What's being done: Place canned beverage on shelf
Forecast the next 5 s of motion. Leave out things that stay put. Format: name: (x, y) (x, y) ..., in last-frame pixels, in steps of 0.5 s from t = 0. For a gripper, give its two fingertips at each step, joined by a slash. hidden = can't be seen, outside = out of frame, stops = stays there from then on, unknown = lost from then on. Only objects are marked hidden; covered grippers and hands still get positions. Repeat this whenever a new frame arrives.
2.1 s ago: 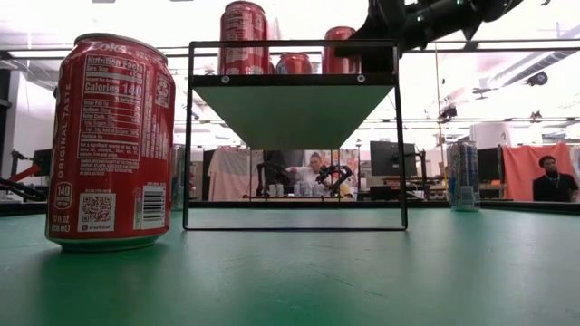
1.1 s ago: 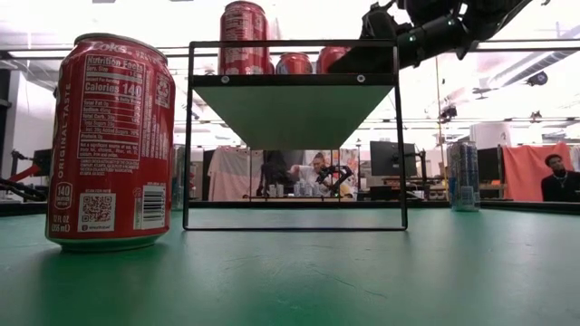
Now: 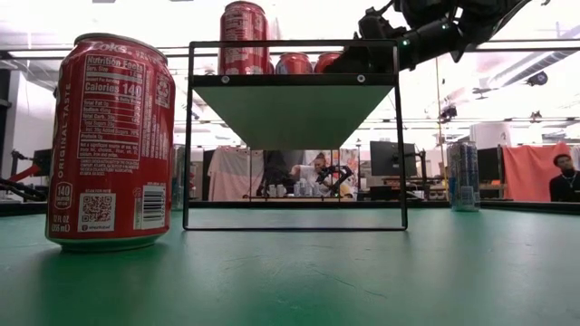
slim silver and blue can: (463, 177) (463, 177) (463, 177) (463, 177) (463, 177) (463, 177) (463, 177) (463, 177) (463, 177) (463, 177) (456, 162)
robot's right gripper: (322, 74)/(329, 90) (321, 57)/(328, 76) (315, 8)/(322, 34) outside outside (425, 49)/(462, 59) (439, 91)/(476, 91) (441, 111)/(476, 108) (440, 131)/(473, 126) (444, 145)/(476, 140) (454, 165)/(478, 161)

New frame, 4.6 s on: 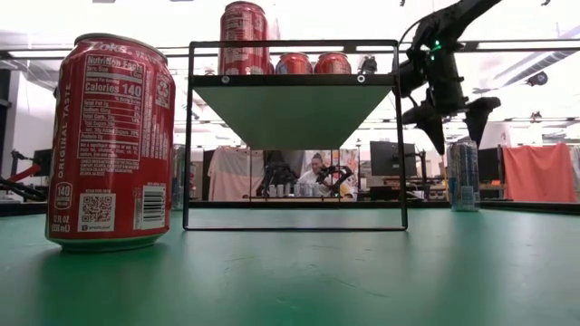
slim silver and blue can: (463, 177) (454, 158) (431, 123) (388, 62) (344, 2) hidden hidden hidden hidden hidden hidden
robot's right gripper: (445, 152)/(477, 146) (454, 163)/(474, 159) (425, 95)/(442, 99) (416, 19)/(431, 38) outside outside outside outside outside outside outside

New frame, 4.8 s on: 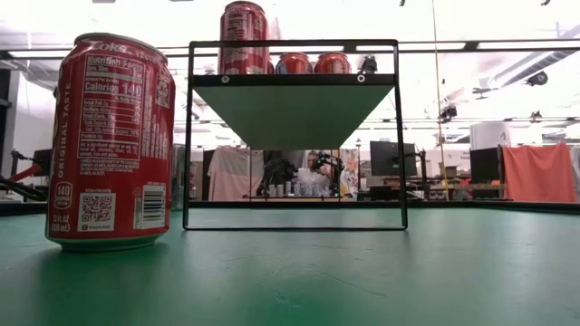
slim silver and blue can: hidden hidden hidden hidden hidden hidden hidden (315, 33) (308, 41) stops
robot's right gripper: outside outside outside outside outside outside outside/(317, 5) (287, 9)/(306, 24) (284, 21)/(304, 35) (288, 32)/(308, 44) (283, 33)/(302, 46)

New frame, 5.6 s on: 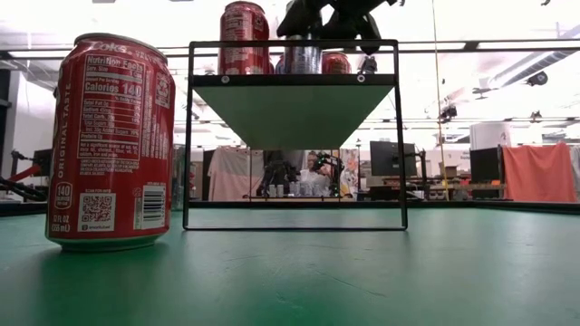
slim silver and blue can: (303, 45) (305, 48) (306, 50) (306, 51) (306, 51) (304, 53) (300, 57) (295, 60) (291, 61) stops
robot's right gripper: (280, 36)/(299, 49) (282, 41)/(301, 53) (279, 39)/(306, 57) outside/(311, 21) outside (315, 23)/(315, 23) (317, 34)/(317, 34) (309, 49)/(309, 49) (302, 47)/(302, 47) (302, 54)/(302, 54) (307, 15)/(307, 15)

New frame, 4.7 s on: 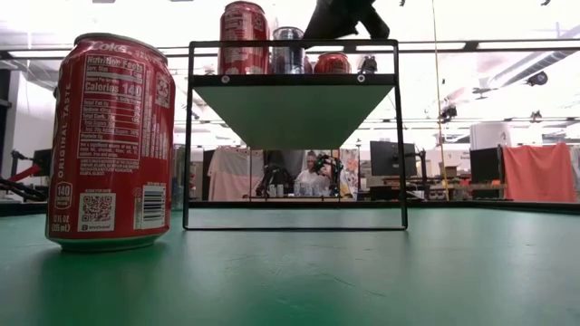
robot's left gripper: outside (154, 2)/outside outside outside (49, 16)/outside (57, 39)/outside (47, 49)/outside (67, 48)/outside (67, 87)/outside (92, 76)/outside (101, 78)/(11, 53)
robot's right gripper: (302, 48)/(303, 48) outside outside outside outside outside outside outside/(167, 23) (130, 16)/(200, 62) (143, 57)/(207, 86) (107, 60)/(182, 94)

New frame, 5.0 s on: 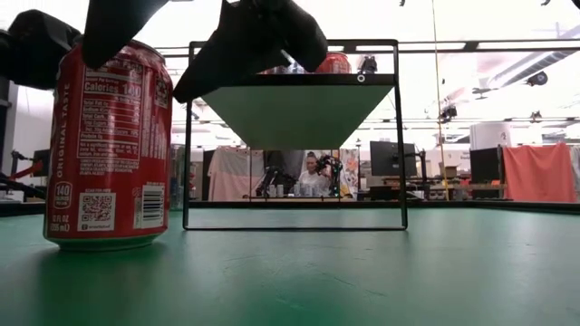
red soda can: (110, 142) (97, 142) (53, 138) (27, 133) (17, 131) hidden hidden hidden (334, 9) (316, 24) (302, 37)
robot's left gripper: (101, 78)/(11, 53) (92, 78)/outside (86, 83)/outside (83, 84)/outside (80, 81)/outside outside outside outside outside outside outside
robot's right gripper: (107, 60)/(182, 94) (93, 85)/(167, 112) (45, 56)/(136, 98) outside/(104, 79) outside/(88, 96) outside/(75, 39) outside outside outside outside/(336, 10) (283, 8)/(319, 23)

